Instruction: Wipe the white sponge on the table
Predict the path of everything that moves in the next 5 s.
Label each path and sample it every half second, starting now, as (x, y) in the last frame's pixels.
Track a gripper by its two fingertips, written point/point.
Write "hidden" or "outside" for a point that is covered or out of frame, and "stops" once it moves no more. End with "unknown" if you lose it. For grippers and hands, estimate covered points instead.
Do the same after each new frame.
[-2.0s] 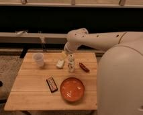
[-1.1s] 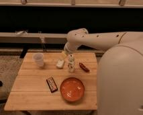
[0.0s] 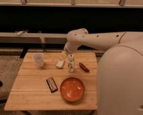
robot's right gripper: (60, 60)/(70, 51) (60, 60)/(70, 50) (58, 58)/(66, 48) (57, 58)/(65, 48) (56, 60)/(63, 50) (55, 62)/(63, 53) (56, 63)/(64, 54) (55, 64)/(63, 56) (55, 65)/(63, 57) (55, 65)/(62, 58) (56, 65)/(61, 60)

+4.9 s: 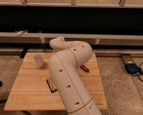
white sponge: hidden hidden hidden hidden (55, 70) (52, 68) (50, 66) (52, 64) (56, 64) (59, 65) (58, 68)
robot's right gripper: (56, 65)/(61, 59) (58, 63)/(59, 62) (58, 63)/(58, 63) (57, 64)/(57, 64) (56, 65)/(56, 65) (52, 63)/(52, 63) (50, 60)/(51, 60) (53, 59)/(54, 58) (58, 57)/(59, 57) (62, 59)/(62, 58) (60, 62)/(61, 61)

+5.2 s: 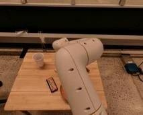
white sponge: (58, 69) (55, 70) (52, 70) hidden hidden hidden hidden (62, 64) (61, 65) (59, 66) (58, 67)
robot's right gripper: (59, 63)/(60, 62) (56, 63)/(56, 63) (52, 63)/(53, 63) (50, 62)/(50, 61) (51, 59)/(51, 58) (51, 58)/(52, 58) (51, 58)/(52, 57) (59, 57)/(60, 57) (63, 58)/(63, 57) (60, 59)/(60, 59) (57, 60)/(57, 59)

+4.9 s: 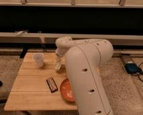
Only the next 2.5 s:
white sponge: (58, 67) (56, 66) (55, 65) stops
robot's right gripper: (57, 60)/(58, 59) (55, 60)/(55, 60) (54, 59)/(54, 59) (54, 58)/(54, 58) stops

